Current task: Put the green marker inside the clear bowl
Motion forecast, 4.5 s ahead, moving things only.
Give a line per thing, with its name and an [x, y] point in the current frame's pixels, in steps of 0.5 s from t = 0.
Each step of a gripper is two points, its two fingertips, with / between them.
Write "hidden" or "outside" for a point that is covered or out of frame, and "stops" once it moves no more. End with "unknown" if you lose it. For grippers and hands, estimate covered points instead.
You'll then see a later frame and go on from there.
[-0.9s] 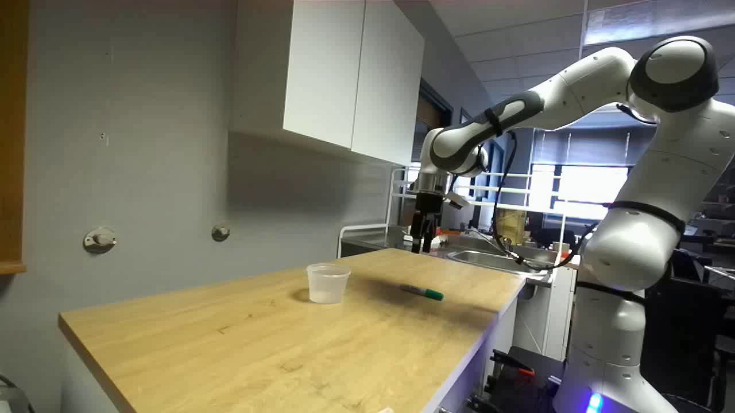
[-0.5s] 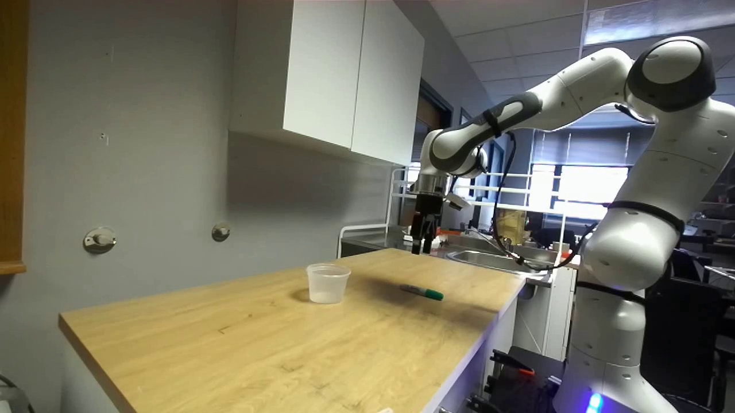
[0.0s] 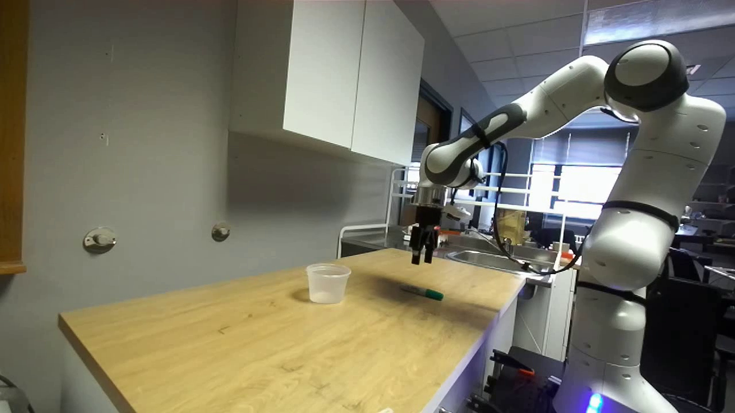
green marker: [421, 291] [421, 291] [421, 291] [421, 291] [422, 286] [411, 254] [381, 225] [349, 218] [327, 234] [322, 247]
gripper: [427, 262]/[416, 264] [425, 274]/[413, 277] [423, 281]/[411, 285] [418, 287]/[412, 289] [416, 285]/[414, 286] [405, 253]/[401, 253] [381, 217]/[378, 216] [344, 213]/[339, 211] [321, 232]/[317, 230] [319, 247]/[314, 246]

